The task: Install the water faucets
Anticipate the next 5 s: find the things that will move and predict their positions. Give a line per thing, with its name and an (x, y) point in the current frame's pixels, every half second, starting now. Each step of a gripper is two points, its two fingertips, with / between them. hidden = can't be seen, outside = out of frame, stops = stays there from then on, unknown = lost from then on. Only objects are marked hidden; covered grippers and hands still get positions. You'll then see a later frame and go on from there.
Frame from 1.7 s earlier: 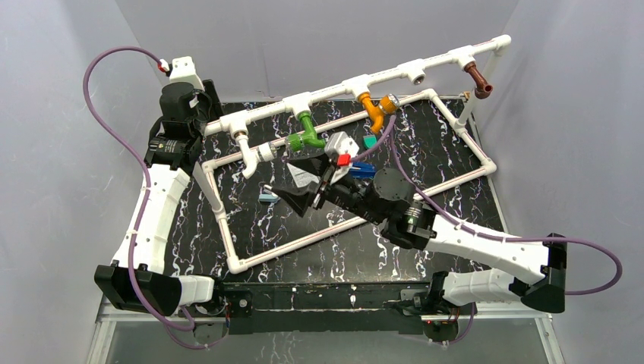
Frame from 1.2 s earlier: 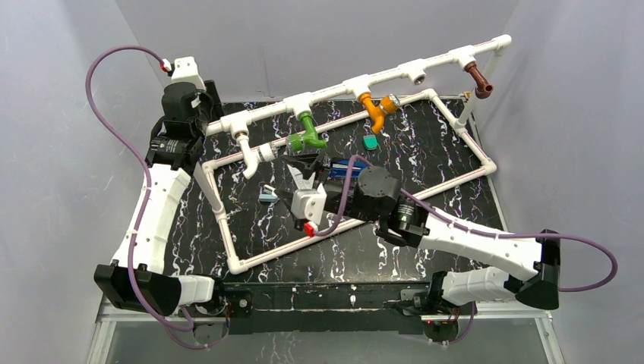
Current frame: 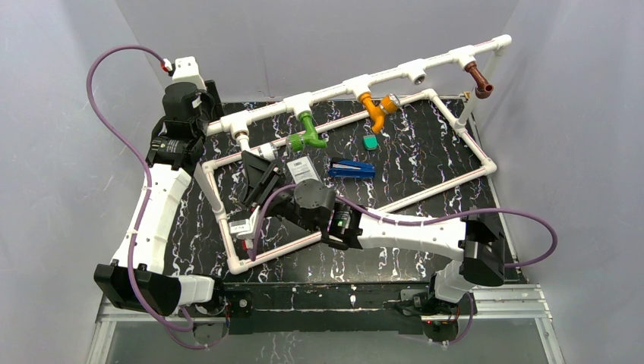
white plastic faucet: (254, 156) (254, 156) (251, 155) (248, 153) (244, 155) (240, 157) (240, 158) (242, 160) stops
right gripper: (243, 152)/(249, 169) (243, 153)/(248, 167) (247, 149)/(244, 164) (255, 161)/(245, 166) (253, 154)/(240, 154) (250, 160)/(240, 151) (248, 161)/(239, 148) (247, 161)/(237, 144) (250, 166)/(236, 153) (259, 171)/(246, 168) (268, 175)/(254, 184)

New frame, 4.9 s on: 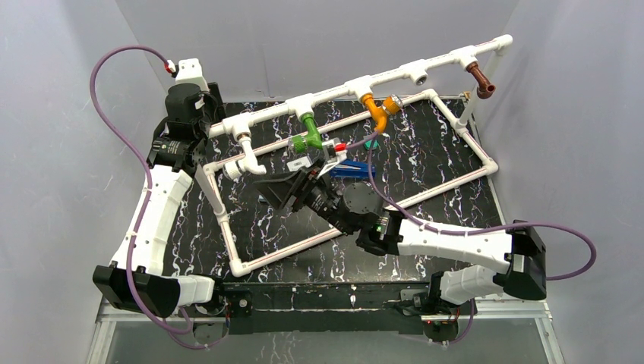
white plastic faucet: (245, 161) (245, 161) (245, 161) (245, 161) (245, 161) (245, 160) (245, 157) (246, 154) (248, 151) (253, 151) (255, 153)
right gripper: (267, 176)/(254, 182) (282, 166)/(262, 196) (281, 162)/(270, 197) (255, 159)/(256, 182) (245, 153)/(250, 171) (244, 153)/(247, 168) (247, 154)/(246, 166) (252, 156)/(245, 165) (257, 157)/(245, 164) (255, 158)/(245, 154) (255, 159)/(246, 151)

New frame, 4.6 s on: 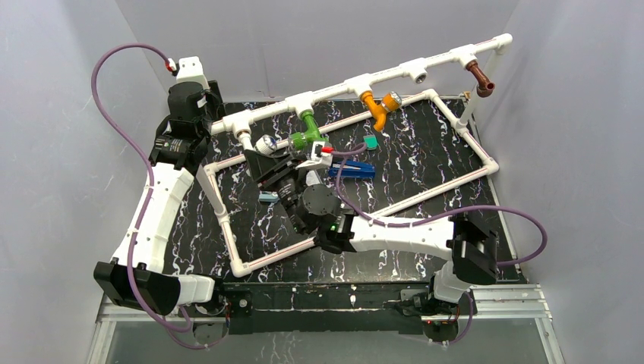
right gripper: (255, 158)/(245, 151) (256, 160)/(247, 151) (257, 161)/(247, 151) (257, 163)/(246, 152) (258, 166)/(248, 157) (269, 166)/(259, 165) (286, 161)/(273, 168) (296, 157)/(278, 179) (293, 146)/(281, 181) (285, 137)/(286, 180) (264, 146)/(273, 178)

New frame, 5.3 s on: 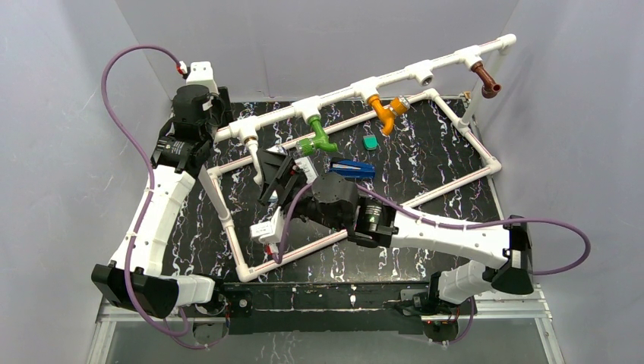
right gripper: (258, 151)/(266, 177) (258, 154)/(262, 172) (260, 155)/(258, 171) (265, 165)/(255, 173) (263, 167)/(249, 165) (260, 167)/(248, 161) (258, 168)/(247, 159) (257, 169)/(246, 156) (260, 172)/(251, 161) (267, 175)/(257, 169) (279, 170)/(265, 181)

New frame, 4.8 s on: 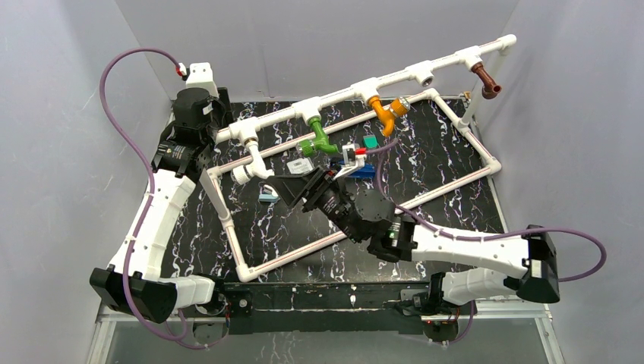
white plastic faucet: (253, 165) (253, 165) (253, 165) (253, 165) (252, 164) (249, 162) (250, 159) (256, 156) (263, 156) stops
right gripper: (276, 177)/(264, 179) (286, 154)/(268, 185) (269, 153)/(266, 185) (249, 157)/(255, 179) (246, 156)/(250, 173) (249, 153)/(247, 170) (256, 158)/(247, 169) (260, 161)/(248, 162) (260, 161)/(249, 152) (260, 164)/(250, 151) (259, 167)/(247, 153)

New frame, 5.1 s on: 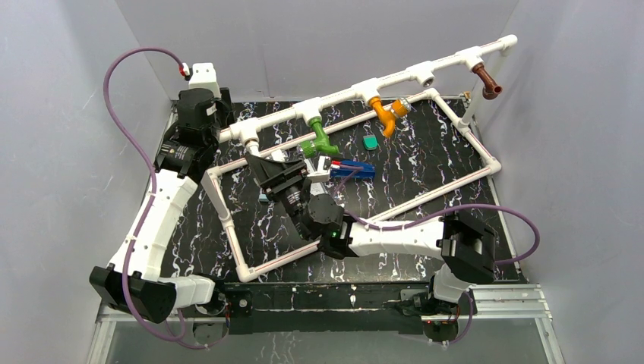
white plastic faucet: (265, 161) (265, 162) (265, 162) (265, 162) (265, 162) (265, 162) (263, 162) (261, 162) (257, 163) (253, 164) (251, 165)
right gripper: (259, 168)/(245, 154) (264, 172)/(253, 167) (278, 175)/(263, 195) (281, 173)/(273, 208) (270, 165)/(272, 197) (256, 154)/(262, 177) (257, 154)/(259, 172) (257, 155)/(257, 169) (257, 160)/(252, 164) (256, 165)/(248, 158) (256, 168)/(245, 155)

